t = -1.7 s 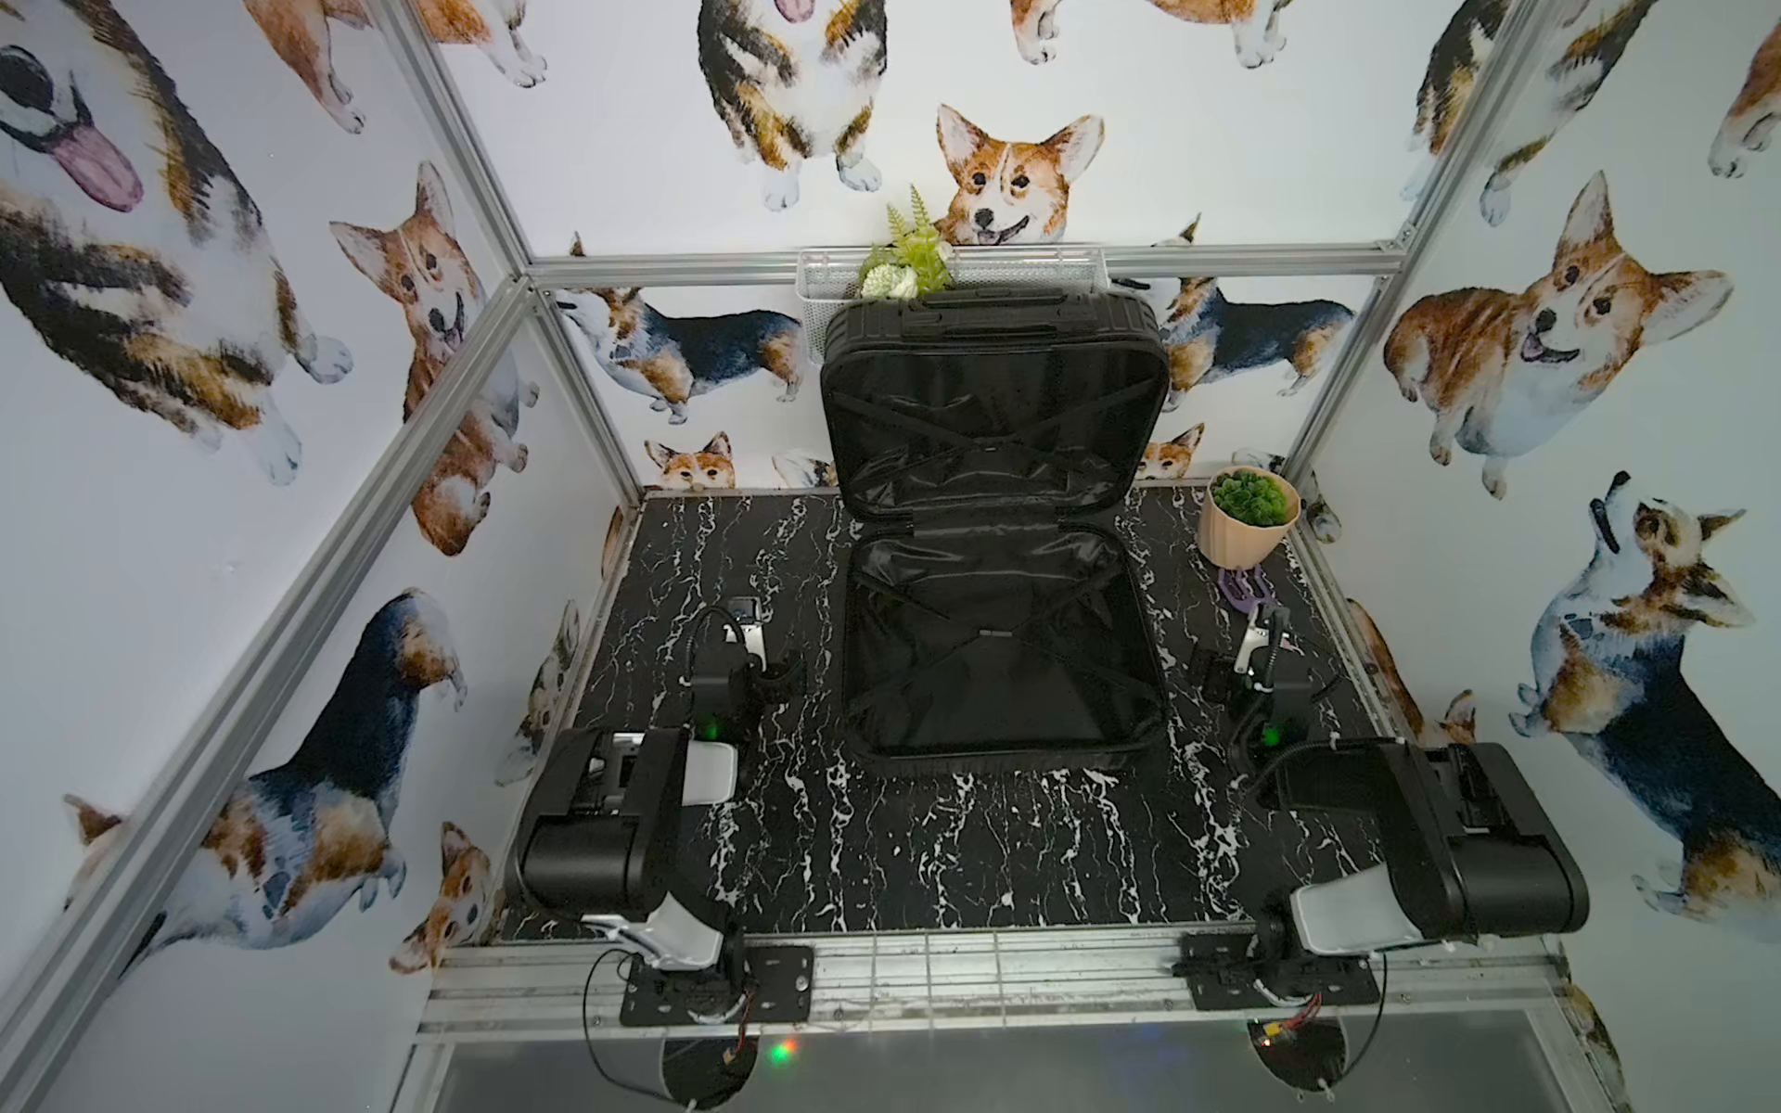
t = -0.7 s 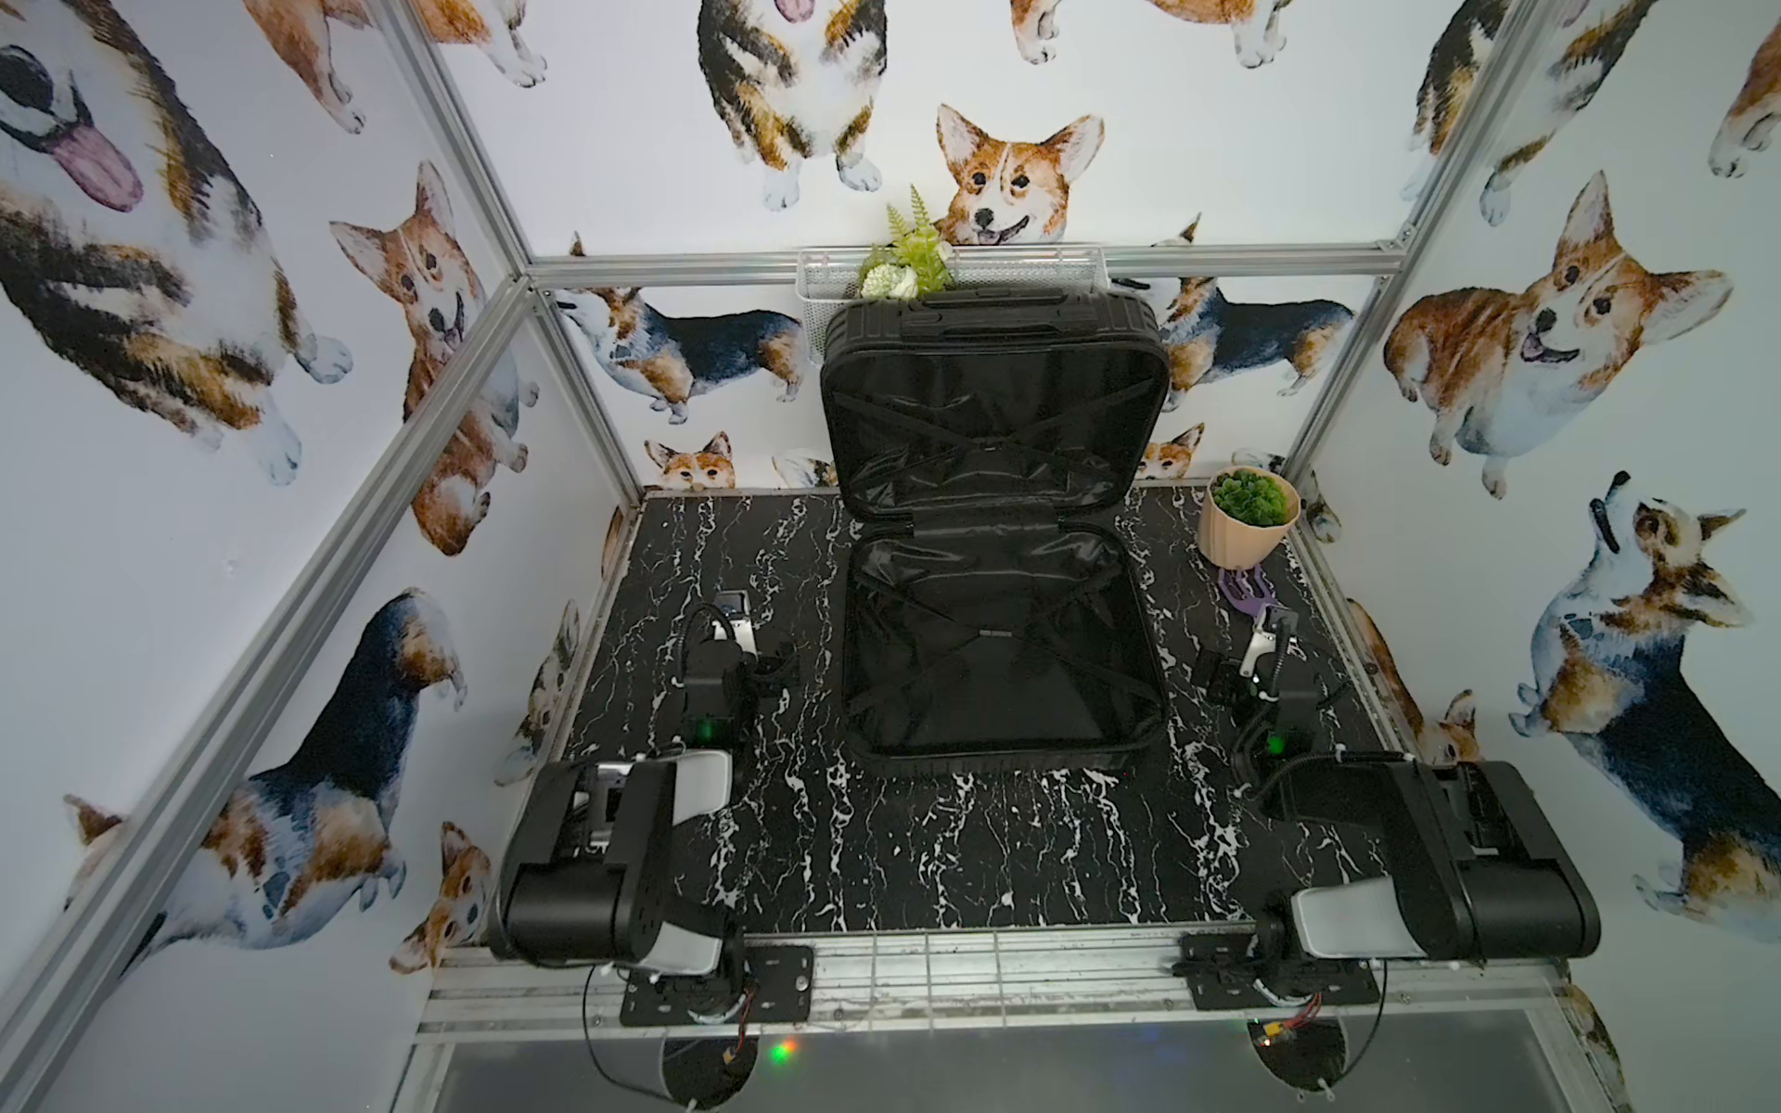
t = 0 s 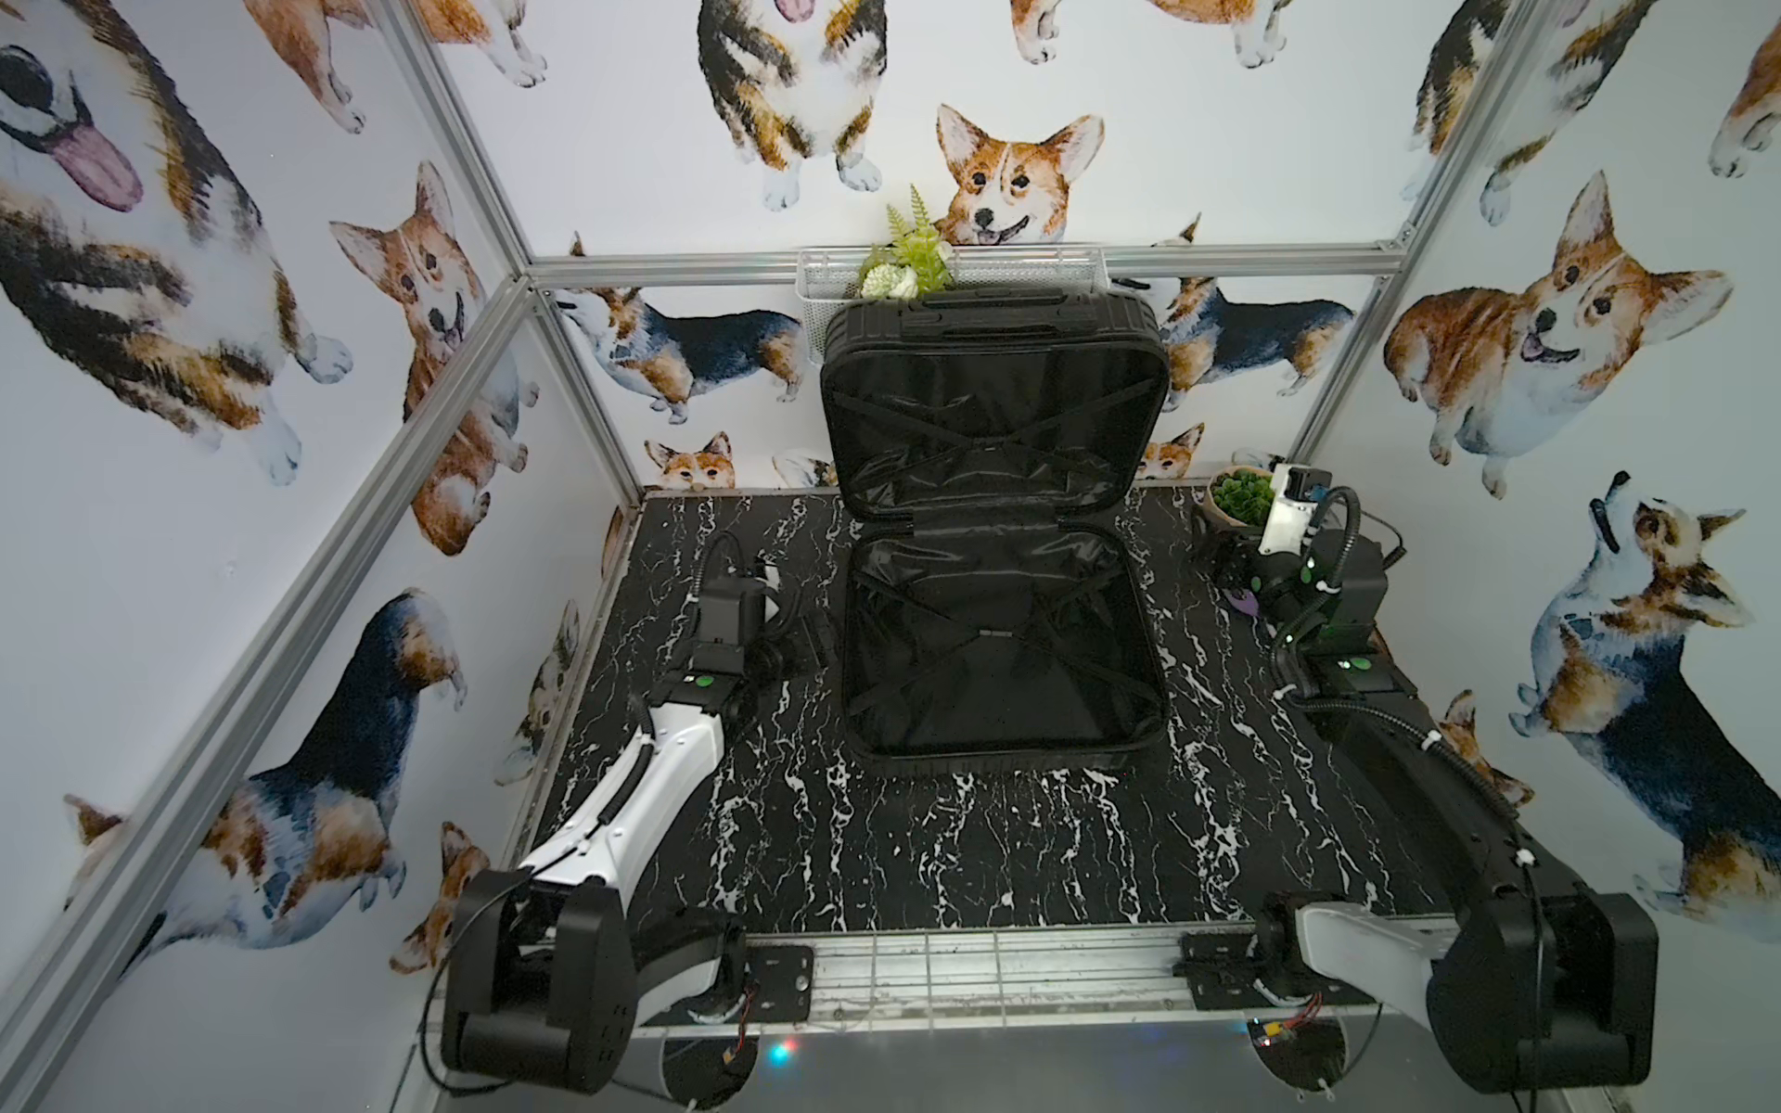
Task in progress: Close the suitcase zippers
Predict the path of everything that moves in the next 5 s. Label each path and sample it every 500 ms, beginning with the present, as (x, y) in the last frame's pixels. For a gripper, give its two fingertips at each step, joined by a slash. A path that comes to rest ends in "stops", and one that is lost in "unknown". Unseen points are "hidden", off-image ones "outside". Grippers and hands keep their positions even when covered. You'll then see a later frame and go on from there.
black hard-shell suitcase: (996, 529) (998, 529) (1003, 533) (1014, 552) (1024, 573) (1026, 596) (1024, 607) (1024, 607) (947, 606) (904, 599) (876, 592)
left gripper: (815, 612)/(824, 662) (835, 618)/(840, 662) (851, 619)/(857, 662) (841, 604)/(847, 650) (830, 591)/(836, 641) (818, 592)/(827, 644) (819, 580)/(827, 636) (829, 565)/(838, 620) (839, 576)/(843, 621) (851, 613)/(819, 660) (843, 638)/(800, 690)
right gripper: (1208, 540)/(1211, 570) (1177, 458)/(1178, 492) (1161, 404)/(1161, 440) (1174, 451)/(1174, 486) (1186, 502)/(1186, 535) (1196, 578)/(1196, 609) (1205, 635)/(1205, 665) (1202, 604)/(1205, 632) (1112, 638)/(1112, 667) (1059, 661)/(1059, 691) (1026, 666)/(1026, 694)

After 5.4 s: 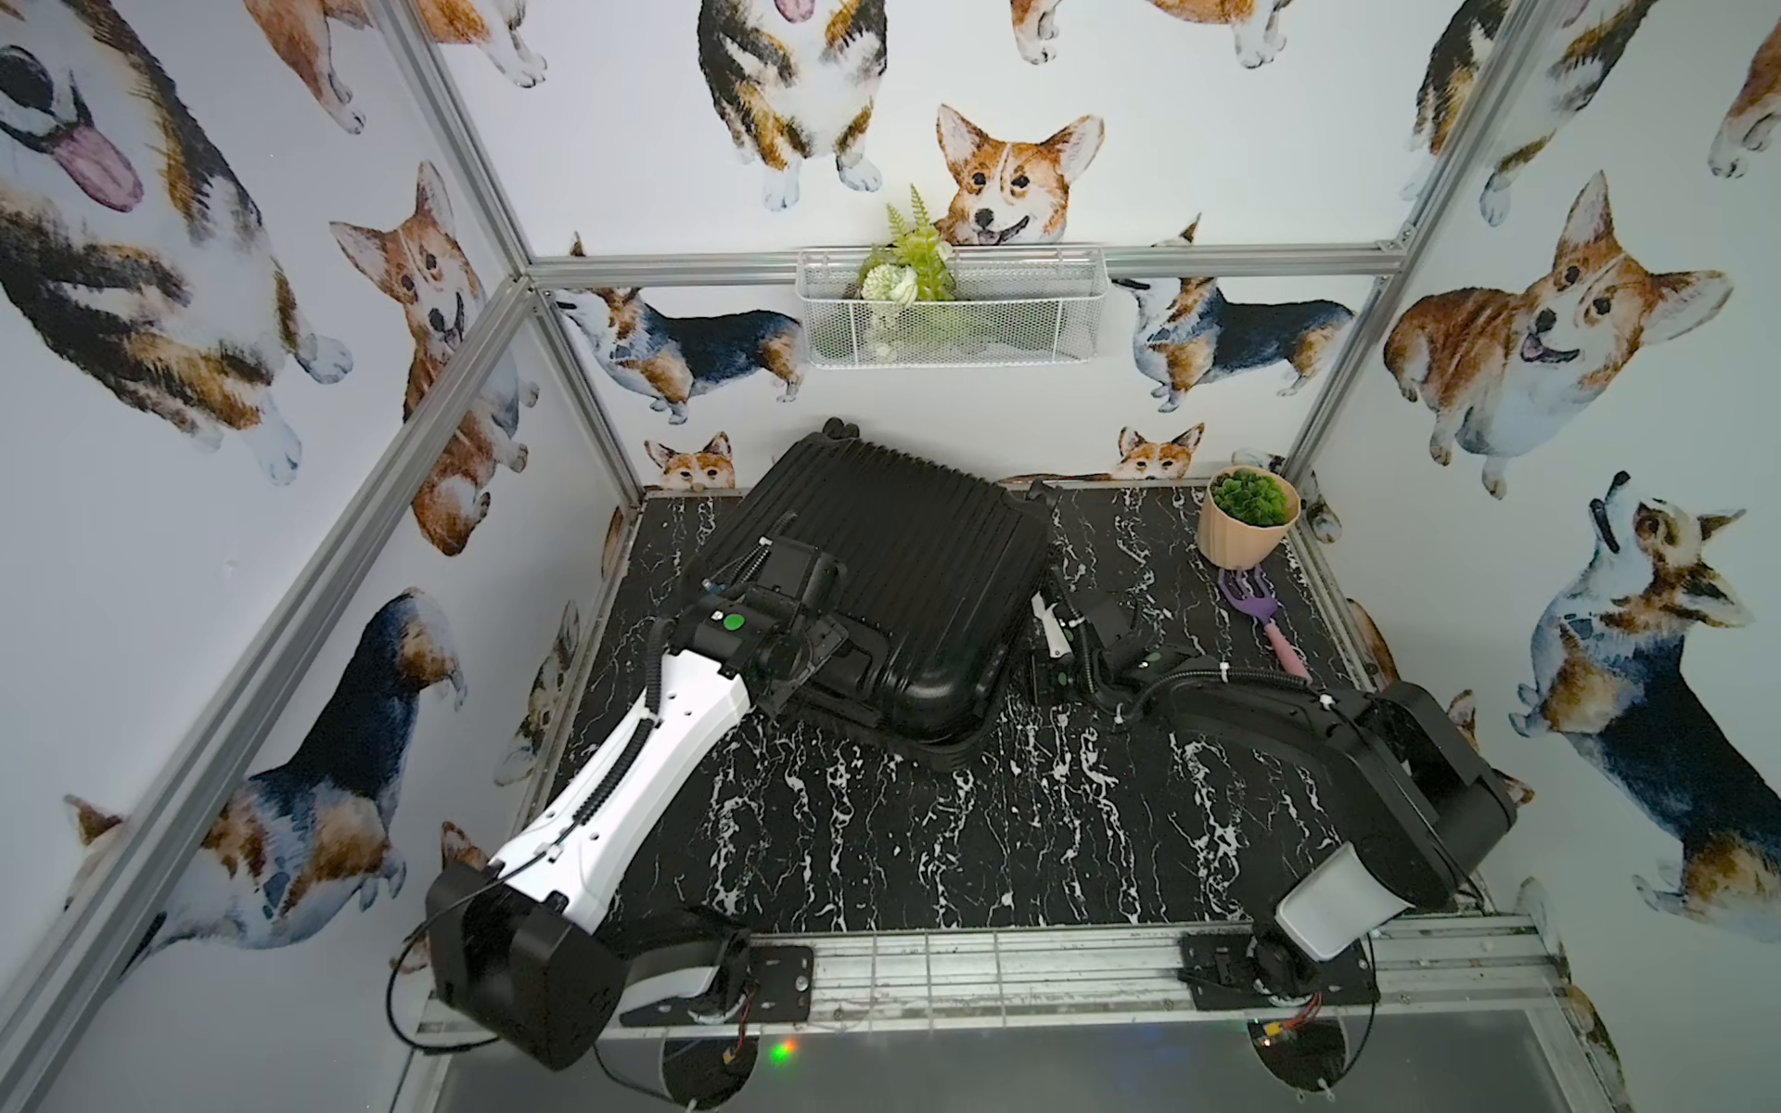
left gripper: (849, 640)/(804, 690) (839, 634)/(796, 688) (780, 590)/(764, 623) (769, 548)/(761, 577) (771, 509)/(765, 540) (771, 509)/(765, 540) (771, 509)/(765, 539) (772, 505)/(766, 536) (797, 509)/(789, 545) (902, 574)/(884, 618) (999, 682)/(985, 708)
right gripper: (1016, 662)/(1016, 690) (1036, 649)/(1036, 683) (1084, 662)/(1089, 696) (1085, 686)/(1090, 711) (1073, 708)/(1078, 724) (1049, 679)/(1052, 693) stops

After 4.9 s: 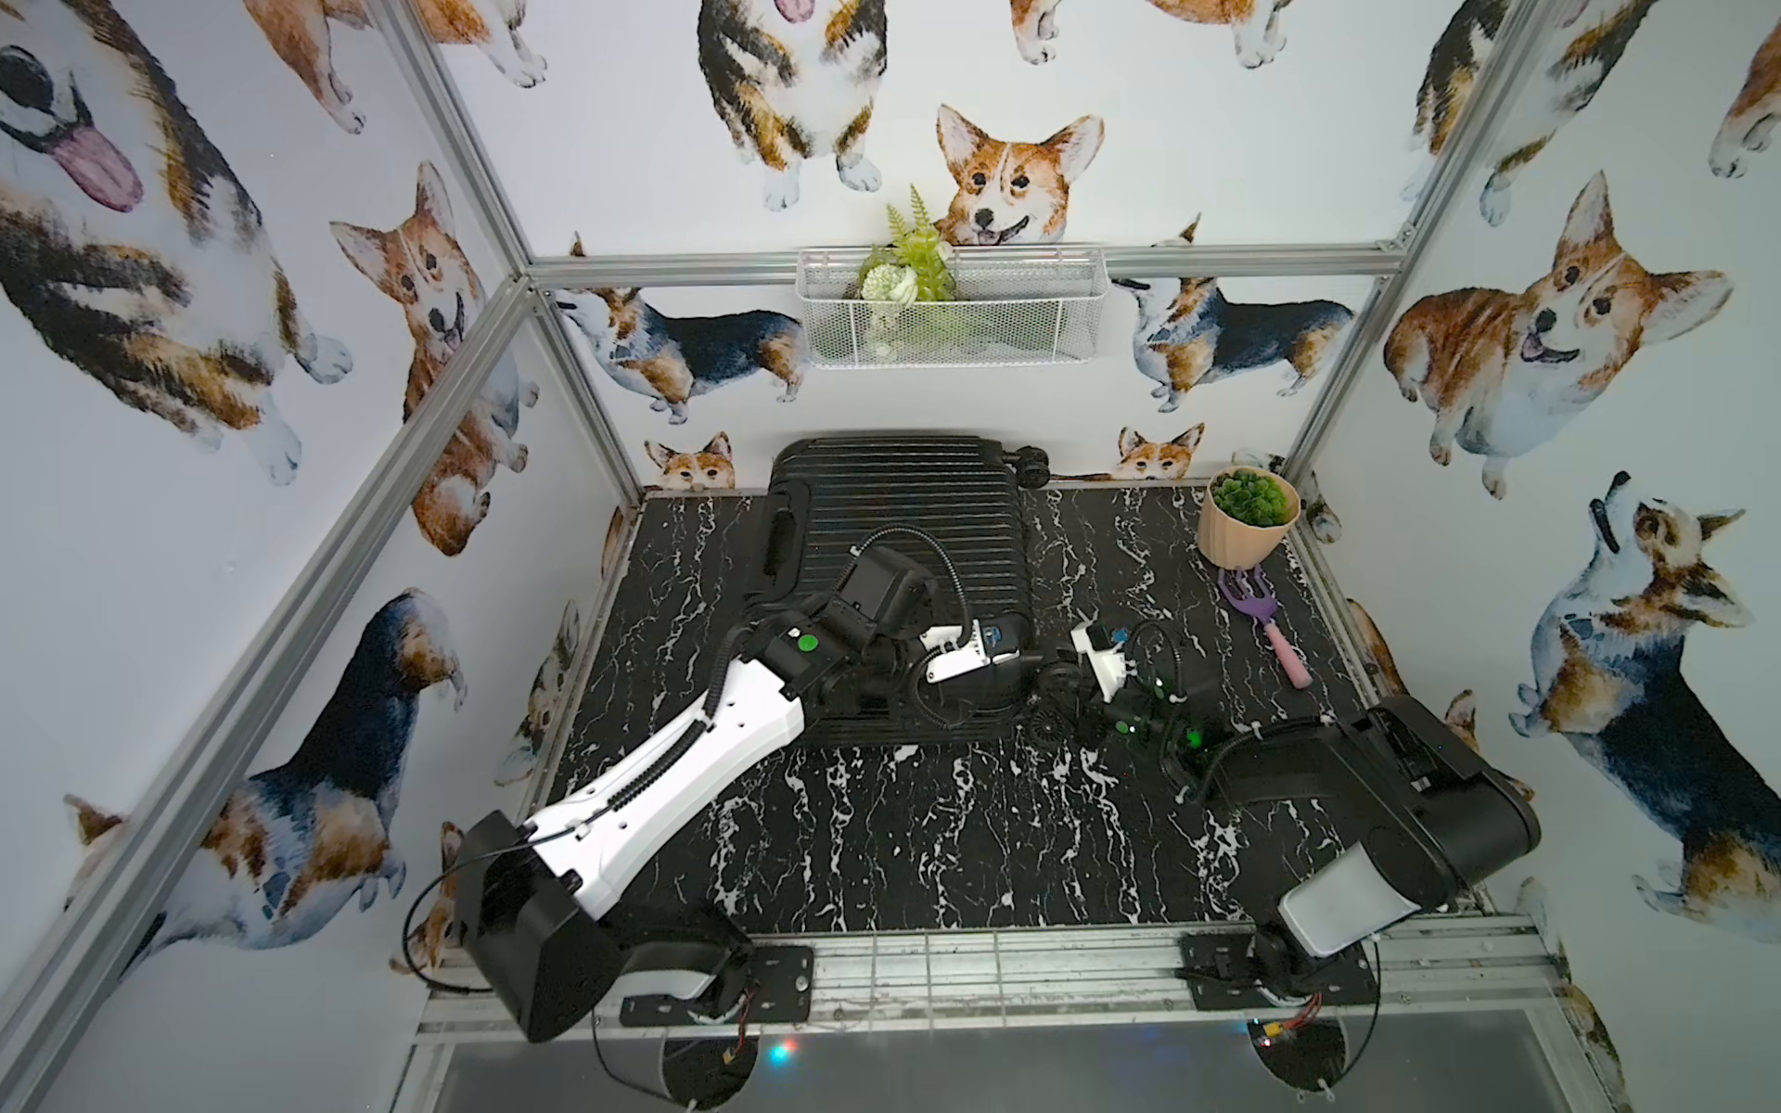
left gripper: (996, 684)/(982, 710) (1013, 668)/(999, 696) (1013, 642)/(999, 670) (995, 642)/(981, 669) (976, 651)/(962, 678) (971, 654)/(957, 682) (970, 655)/(956, 682) (967, 656)/(953, 684) (976, 654)/(962, 682) (990, 650)/(976, 678) (987, 644)/(973, 672)
right gripper: (1041, 682)/(1043, 696) (1038, 698)/(1041, 712) (1050, 731)/(1052, 747) (1045, 691)/(1048, 705) (1035, 672)/(1038, 686) (1027, 664)/(1030, 678) stops

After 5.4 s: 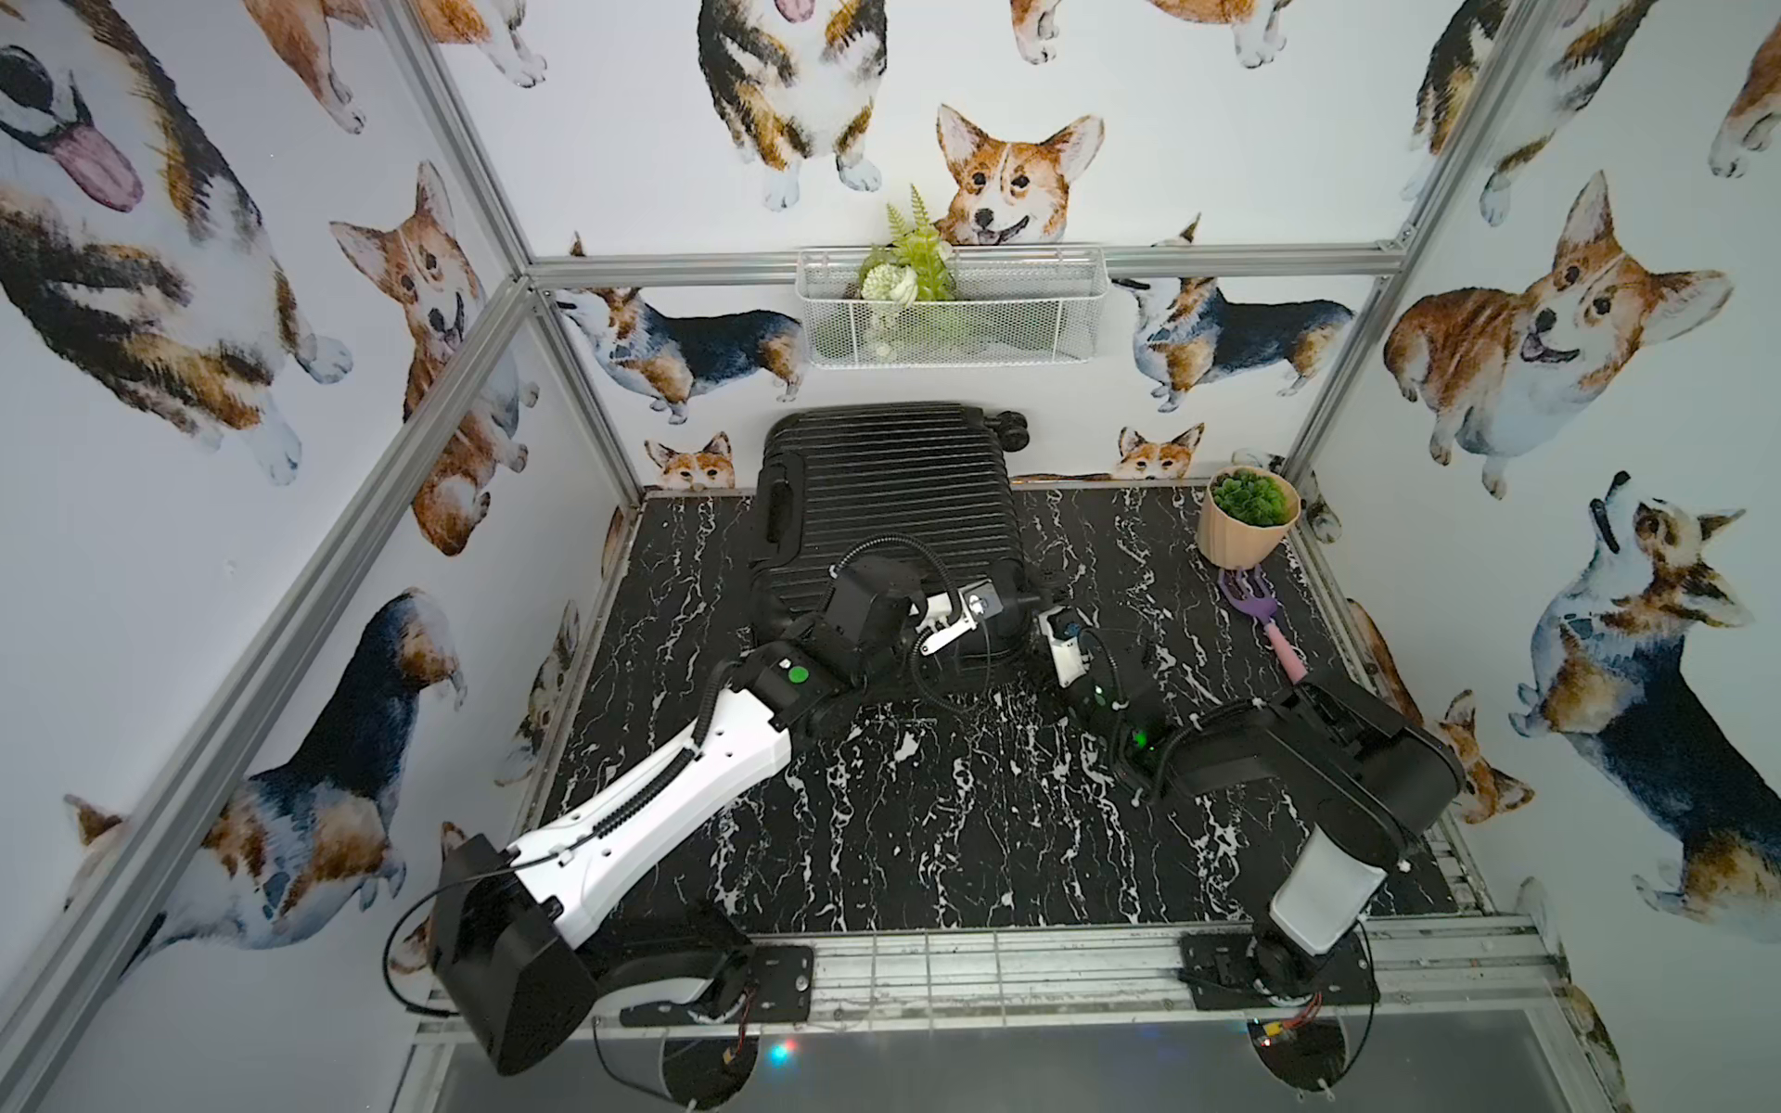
left gripper: (985, 640)/(971, 668) (983, 642)/(969, 670) (980, 643)/(966, 671) (993, 641)/(979, 668) (1005, 640)/(991, 668) (995, 629)/(979, 658) (980, 615)/(960, 646) (917, 575)/(903, 607) (848, 529)/(838, 562) (788, 490)/(782, 523) (775, 513)/(772, 547)

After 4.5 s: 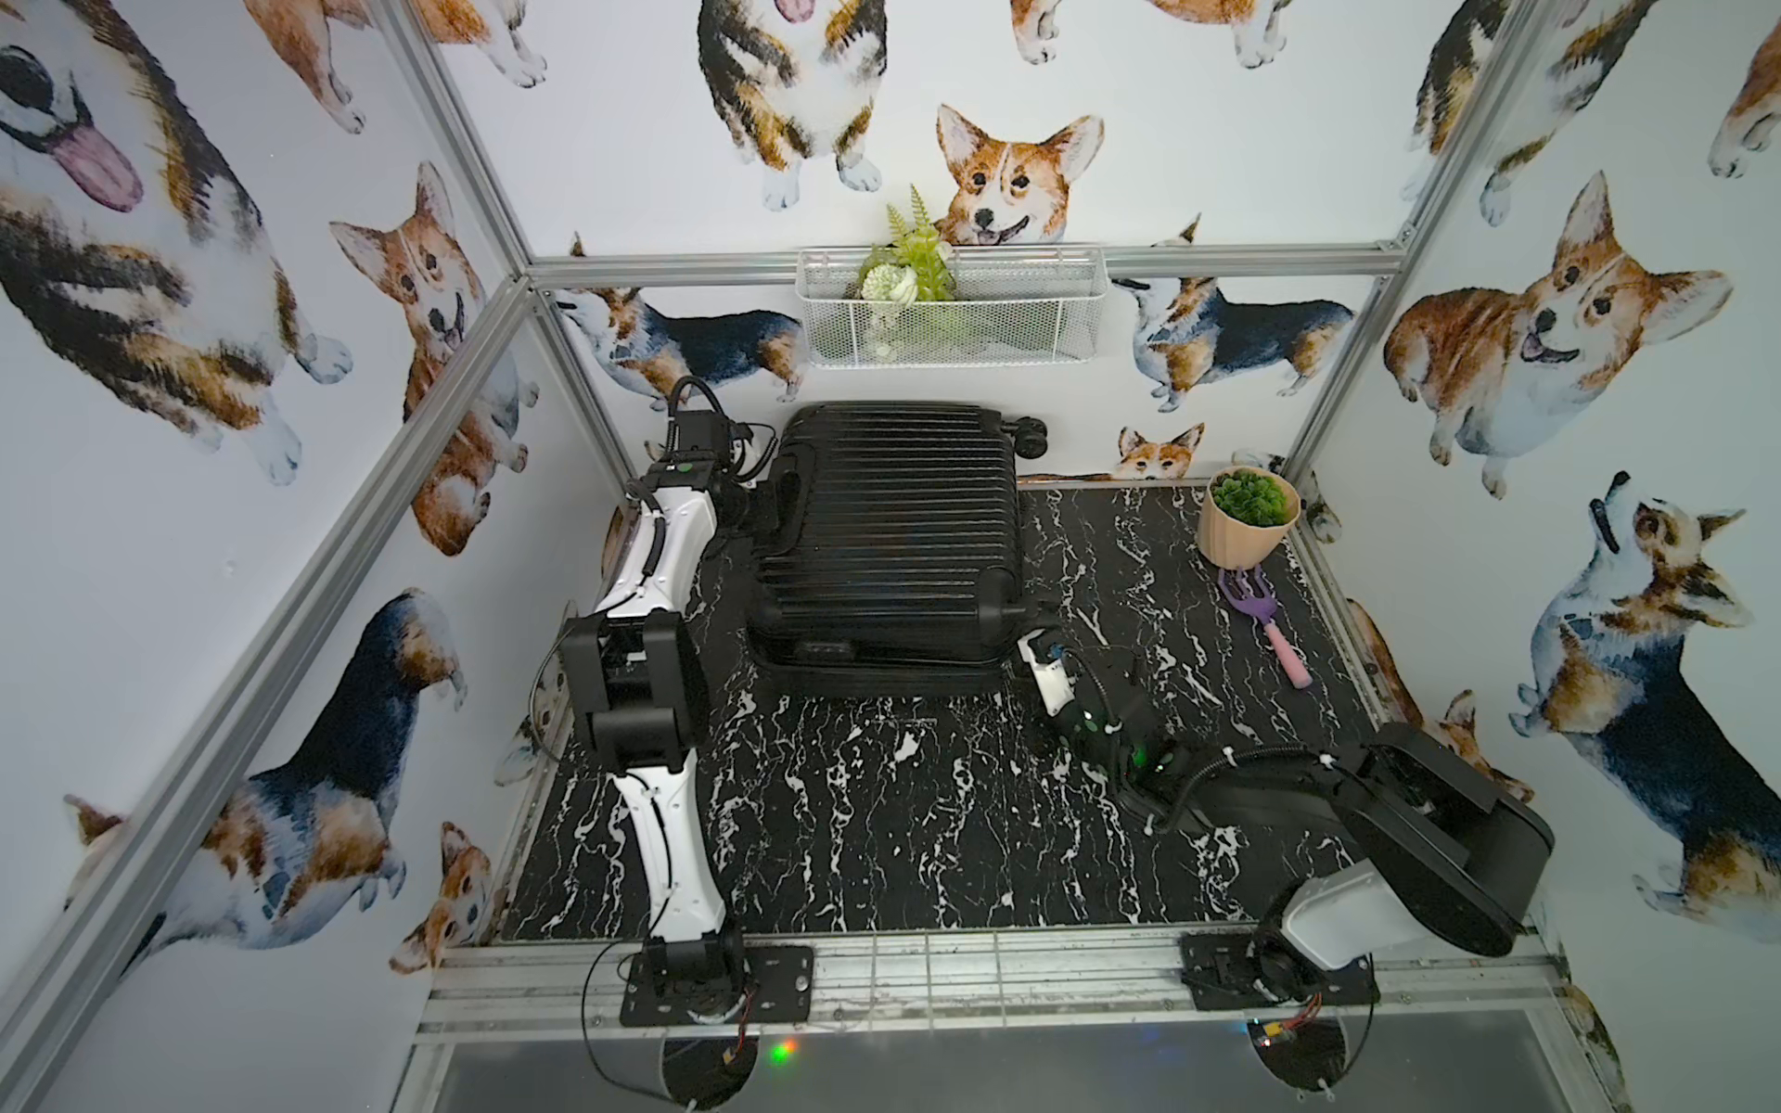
black hard-shell suitcase: (888, 551) (890, 570) (907, 582) (913, 590) (915, 588) (930, 578) (943, 566) (944, 562) (930, 564) (915, 568) (910, 570)
left gripper: (788, 490)/(782, 523) (774, 515)/(771, 548) (776, 562)/(771, 590) (807, 579)/(799, 607) (809, 581)/(801, 609) (832, 587)/(818, 615) (852, 603)/(836, 627) (875, 613)/(858, 635) (893, 628)/(877, 649) (912, 640)/(895, 660) (930, 643)/(913, 662)
right gripper: (1010, 665)/(1013, 679) (1021, 676)/(1024, 690) (985, 693)/(988, 707) (920, 722)/(923, 736) (900, 740)/(903, 754) (958, 714)/(961, 728) (1019, 685)/(1021, 699) (1029, 675)/(1032, 689) (1034, 673)/(1036, 687) (1035, 678)/(1038, 692) (1027, 687)/(1030, 701)

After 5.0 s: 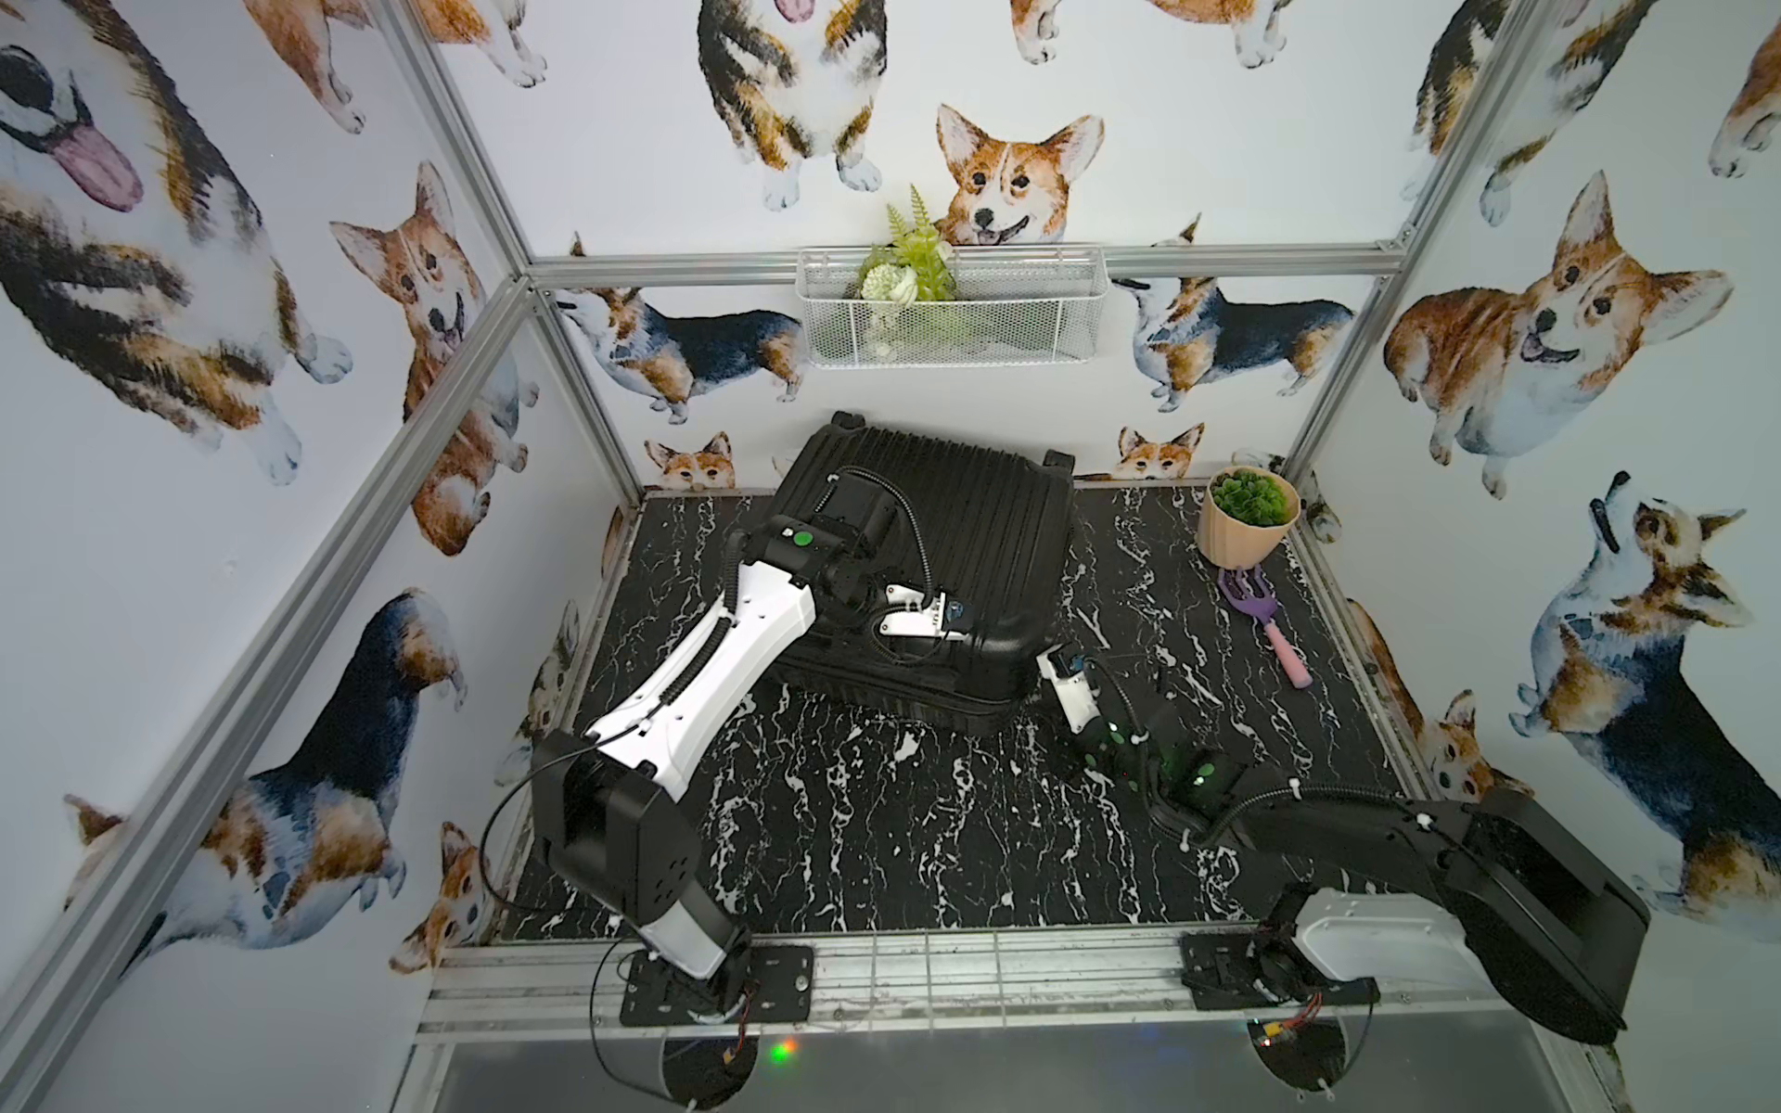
left gripper: (930, 643)/(913, 662) (934, 640)/(917, 661) (943, 639)/(927, 661) (985, 628)/(968, 650) (1029, 612)/(1010, 634) (1051, 587)/(1028, 613) (1062, 570)/(1035, 599) (1065, 564)/(1037, 594) (1058, 533)/(1032, 566) (899, 475)/(887, 518) (796, 494)/(788, 536)
right gripper: (1027, 687)/(1030, 701) (1022, 686)/(1025, 700) (1013, 686)/(1016, 700) (993, 680)/(996, 694) (984, 674)/(986, 688) (960, 687)/(963, 701) (937, 704)/(940, 718) (918, 718)/(921, 732) (939, 727)/(942, 741) (980, 714)/(982, 728) (1001, 702)/(1003, 716)

